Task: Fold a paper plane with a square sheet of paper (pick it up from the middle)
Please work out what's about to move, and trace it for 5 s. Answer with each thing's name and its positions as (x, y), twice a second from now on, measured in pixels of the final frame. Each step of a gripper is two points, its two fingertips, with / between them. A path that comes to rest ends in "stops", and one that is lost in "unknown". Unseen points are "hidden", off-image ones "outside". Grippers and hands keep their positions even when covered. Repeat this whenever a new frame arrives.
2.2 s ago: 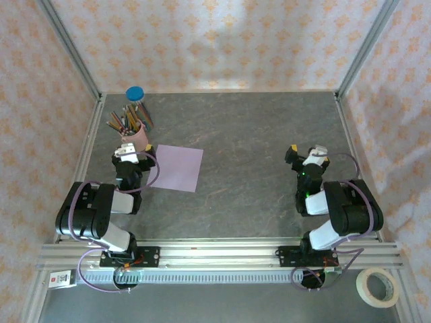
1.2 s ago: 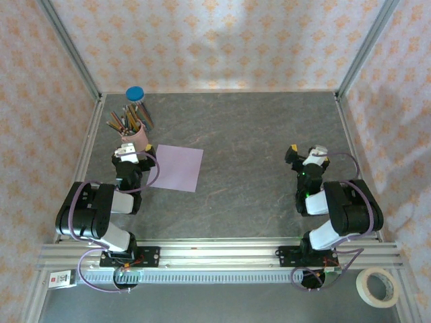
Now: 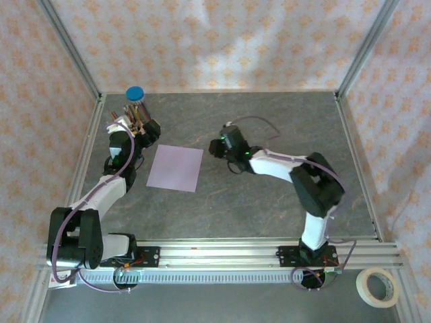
purple square paper sheet: (175, 168) (174, 167) (194, 165) (223, 174) stops
robot's left gripper: (136, 132)/(153, 122) (138, 134)/(155, 124) (145, 133)/(161, 123) (161, 136)/(176, 126) (190, 153)/(208, 146) (200, 161)/(219, 156) (206, 162)/(228, 162) (216, 165)/(234, 171) stops
robot's right gripper: (213, 146)/(218, 147) (186, 162)/(190, 163) (208, 158)/(213, 158) (229, 169)/(238, 169) (226, 158)/(239, 163) (229, 157)/(239, 165) (241, 141)/(254, 156) (260, 146)/(275, 162) stops

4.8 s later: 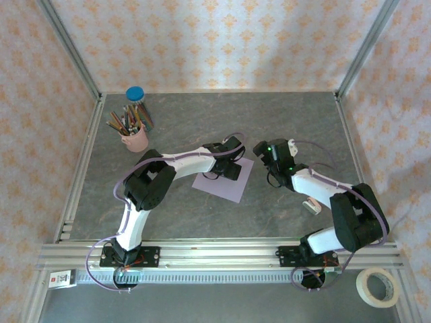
purple square paper sheet: (223, 175) (223, 173) (223, 174) (223, 173) (221, 172) (220, 165) (225, 156) (225, 159) (223, 163) (223, 165) (226, 168)
robot's left gripper: (216, 167)/(233, 173) (218, 167)/(233, 172) (216, 166)/(233, 171) (212, 170)/(230, 175) (213, 170)/(226, 174) (214, 167)/(218, 167) (217, 156)/(219, 155) (219, 158)/(220, 157) (216, 165)/(219, 163) (205, 166)/(215, 159) (197, 162)/(211, 154)
robot's right gripper: (260, 149)/(275, 165) (260, 150)/(275, 165) (260, 150)/(274, 165) (259, 151)/(274, 166) (259, 151)/(274, 166) (251, 154)/(265, 167) (237, 149)/(247, 159) (230, 156)/(235, 160) (231, 160)/(232, 161) (231, 162)/(231, 162) (224, 164)/(224, 164)

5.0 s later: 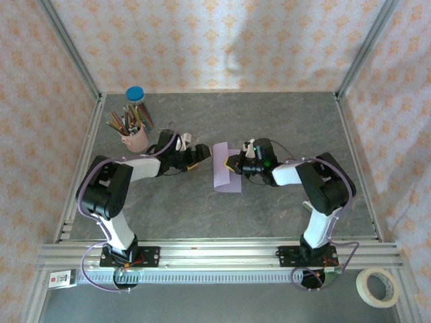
robot's left gripper: (197, 163)/(211, 154) (208, 165)/(221, 159) (212, 164)/(225, 161) (215, 164)/(224, 163) (214, 164)/(223, 164) stops
robot's right gripper: (224, 164)/(224, 164) (231, 163)/(231, 163) (235, 167)/(235, 167) (235, 168)/(235, 168) (240, 162)/(242, 164) (247, 158)/(250, 161) (246, 158)/(250, 161) (246, 159)/(249, 162) (244, 160)/(247, 163) (239, 165)/(241, 167) (234, 168)/(235, 169)

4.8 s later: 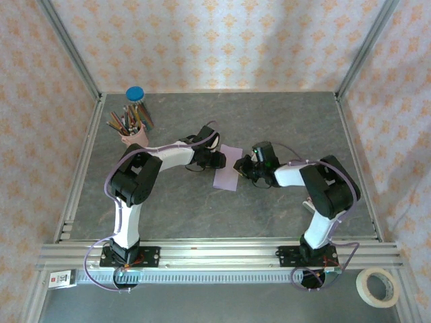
robot's left gripper: (214, 166)/(222, 166) (213, 166)/(222, 166) (210, 152)/(219, 151) (228, 163)/(228, 163) (228, 167)/(229, 167) (227, 168)/(227, 168) (217, 168)/(217, 168) (226, 163)/(226, 163) (218, 161)/(218, 161) (215, 153)/(215, 153) (221, 156)/(221, 156)

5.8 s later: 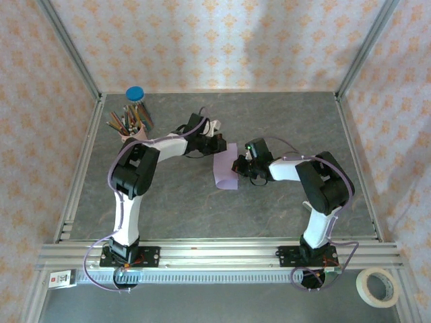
robot's left gripper: (226, 148)/(227, 148) (221, 147)/(221, 147) (213, 139)/(213, 139) (223, 159)/(223, 159) (221, 171)/(221, 171) (209, 170)/(209, 170) (220, 177)/(220, 177) (210, 176)/(210, 176) (220, 179)/(220, 179) (213, 184)/(213, 184) (199, 168)/(200, 168)

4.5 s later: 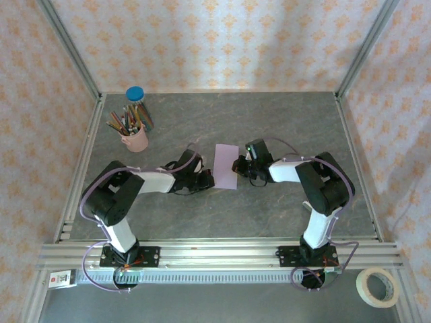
purple square paper sheet: (226, 167) (221, 168) (217, 172) stops
robot's left gripper: (213, 184)/(213, 184) (199, 168)/(200, 167) (205, 160)/(210, 157) (211, 157)/(216, 154) (210, 158)/(214, 156) (209, 161)/(212, 160) (209, 161)/(212, 160) (209, 162)/(212, 160) (208, 161)/(212, 160) (209, 162)/(212, 160) (210, 156)/(213, 154)
robot's right gripper: (236, 172)/(236, 172) (229, 169)/(229, 169) (223, 164)/(227, 166) (231, 169)/(239, 173) (229, 175)/(236, 179) (227, 178)/(234, 183) (226, 183)/(231, 186) (225, 184)/(230, 188) (226, 186)/(229, 188) (226, 185)/(228, 187) (229, 187)/(229, 187)

